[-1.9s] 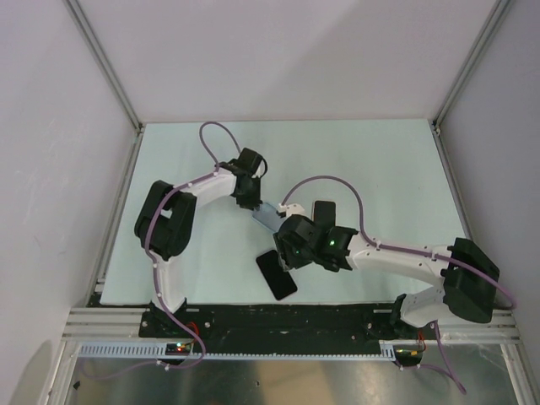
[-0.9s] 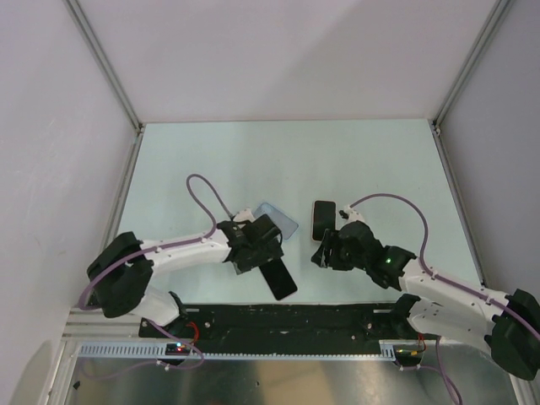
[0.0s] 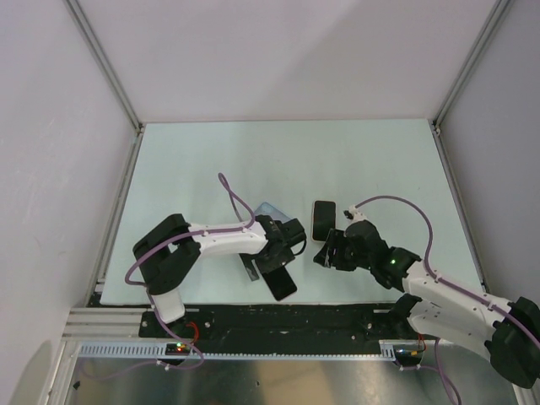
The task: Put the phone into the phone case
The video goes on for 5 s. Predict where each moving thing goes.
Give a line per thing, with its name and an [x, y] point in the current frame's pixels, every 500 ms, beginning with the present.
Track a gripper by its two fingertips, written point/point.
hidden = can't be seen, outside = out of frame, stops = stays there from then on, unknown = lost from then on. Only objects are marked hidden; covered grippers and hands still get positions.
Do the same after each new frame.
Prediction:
black phone: [277, 274] [277, 274] [277, 275] [277, 275] [277, 275] [288, 265] [306, 245] [307, 230] [283, 244] [260, 257] [249, 260]
light blue phone case: [276, 221] [276, 221] [276, 221] [276, 221] [276, 221] [275, 220] [274, 221] [272, 224] [254, 248] [246, 259] [246, 259]
robot's left gripper: [258, 277]/[282, 264] [268, 274]/[283, 266] [266, 274]/[284, 265] [266, 275]/[284, 265] [264, 273]/[285, 262] [244, 226]/[261, 211] [247, 218]/[256, 211] [253, 219]/[253, 219] [228, 243]/[228, 243] [218, 248]/[228, 241] [214, 232]/[228, 225]
robot's right gripper: [315, 259]/[327, 260] [306, 270]/[321, 272] [288, 279]/[301, 279] [277, 282]/[285, 283] [280, 283]/[280, 283] [289, 279]/[289, 279] [315, 254]/[316, 254] [314, 238]/[314, 238] [286, 249]/[287, 249] [263, 262]/[264, 263] [254, 266]/[254, 267]

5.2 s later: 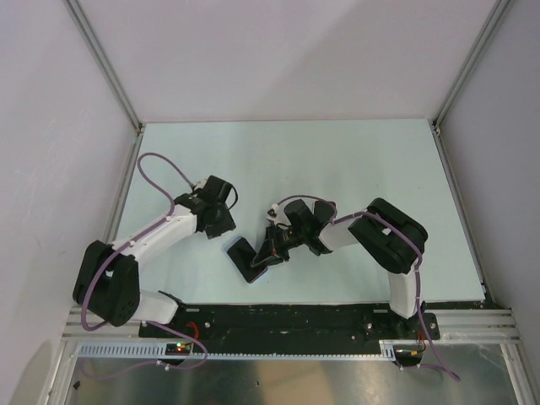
black phone: [248, 260] [249, 260] [249, 261] [249, 261] [248, 260] [247, 259] [249, 258] [254, 254] [264, 251] stops
light blue phone case: [246, 259] [247, 260] [247, 261] [248, 261] [247, 260] [246, 259] [248, 258] [252, 254] [262, 252] stops
robot's left gripper: [220, 233]/[230, 228] [238, 237]/[242, 236] [243, 239]/[245, 238] [244, 238]/[246, 238] [225, 223]/[233, 219] [219, 239]/[221, 238] [228, 241]/[228, 241] [228, 244]/[228, 244] [234, 254]/[234, 254] [233, 255]/[234, 255] [241, 248]/[242, 248]
robot's right gripper: [253, 265]/[253, 265] [251, 264]/[253, 265] [252, 260]/[261, 266] [263, 253]/[277, 258] [268, 282]/[285, 285] [255, 276]/[271, 279] [254, 266]/[268, 272] [263, 249]/[278, 256] [271, 240]/[287, 246] [278, 248]/[292, 253] [281, 251]/[290, 254]

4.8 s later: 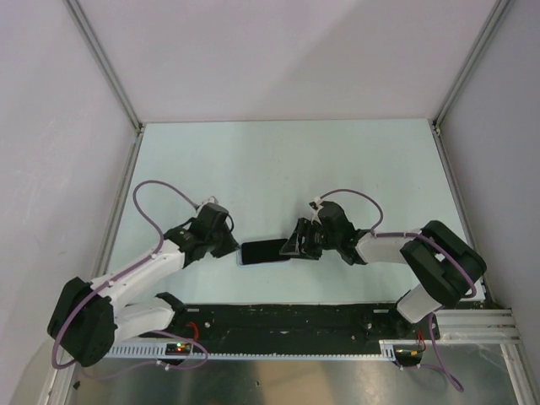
robot's left gripper: [237, 247]/[238, 247] [243, 251]/[243, 251] [246, 252]/[246, 252] [248, 251]/[248, 251] [250, 250]/[250, 250] [246, 248]/[249, 247] [230, 254]/[230, 254] [235, 256]/[235, 256] [234, 254]/[234, 254] [236, 252]/[236, 252] [244, 250]/[244, 250]
robot's right gripper: [281, 251]/[291, 254] [281, 251]/[289, 254] [282, 251]/[289, 253] [279, 251]/[286, 253] [274, 250]/[278, 252] [272, 248]/[273, 249] [272, 247]/[272, 247] [271, 248]/[272, 248] [269, 248]/[270, 248] [272, 249]/[278, 251] [283, 246]/[297, 248]

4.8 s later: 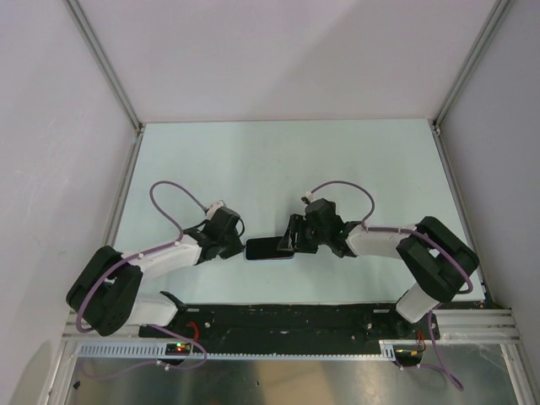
robot's right gripper: [279, 247]/[291, 249] [291, 246]/[305, 247] [296, 251]/[300, 251] [297, 252]/[298, 252] [296, 254]/[297, 254] [296, 254]/[296, 254] [295, 252]/[297, 251] [289, 249]/[295, 248] [290, 255]/[297, 255] stops

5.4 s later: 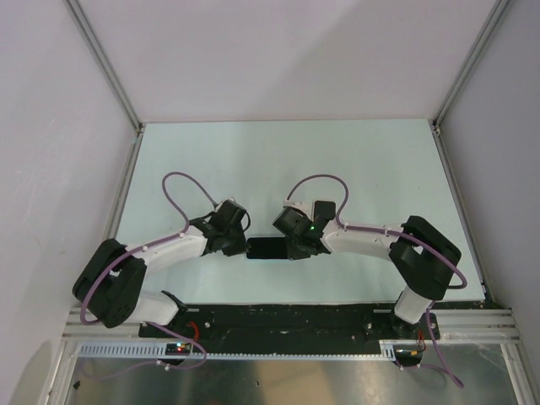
robot's left gripper: [246, 250]/[247, 250] [248, 242]/[250, 242] [257, 254]/[258, 254] [261, 264]/[261, 264] [252, 250]/[252, 250] [250, 249]/[250, 249] [260, 261]/[262, 261] [261, 263]/[262, 262] [261, 263]/[262, 263] [262, 263]/[263, 262] [258, 253]/[259, 253]
robot's right gripper: [294, 258]/[295, 258] [285, 235]/[296, 233] [283, 229]/[288, 228] [282, 235]/[286, 234] [287, 251]/[291, 251] [288, 253]/[293, 252] [285, 261]/[290, 261] [285, 264]/[288, 263] [286, 265]/[287, 265] [286, 266]/[288, 265] [283, 258]/[289, 256]

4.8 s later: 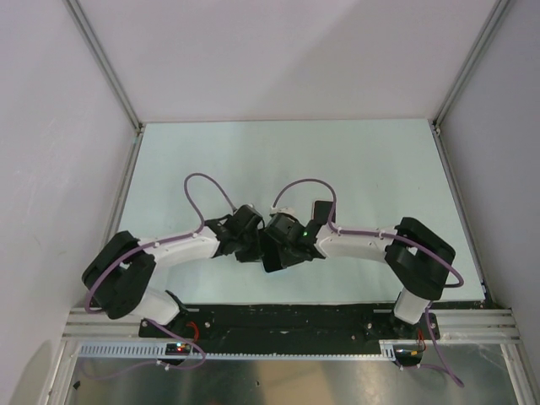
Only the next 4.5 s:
black phone: [271, 249] [271, 249] [272, 249] [272, 249] [272, 249] [273, 250] [273, 250] [273, 250] [275, 247] [291, 223]
light blue phone case: [271, 250] [271, 250] [272, 250] [272, 250] [272, 250] [273, 251] [273, 251] [273, 251] [275, 247] [291, 224]
robot's left gripper: [260, 258]/[261, 258] [261, 242]/[261, 242] [255, 245]/[257, 245] [255, 248]/[257, 247] [259, 247]/[261, 246] [248, 229]/[260, 226] [227, 228]/[246, 221] [226, 230]/[245, 223] stops
robot's right gripper: [285, 262]/[288, 261] [283, 245]/[291, 244] [280, 249]/[285, 248] [279, 252]/[283, 251] [279, 250]/[283, 249] [269, 249]/[294, 245] [256, 254]/[284, 248] [261, 257]/[289, 251] [264, 255]/[287, 251] [284, 224]/[307, 223]

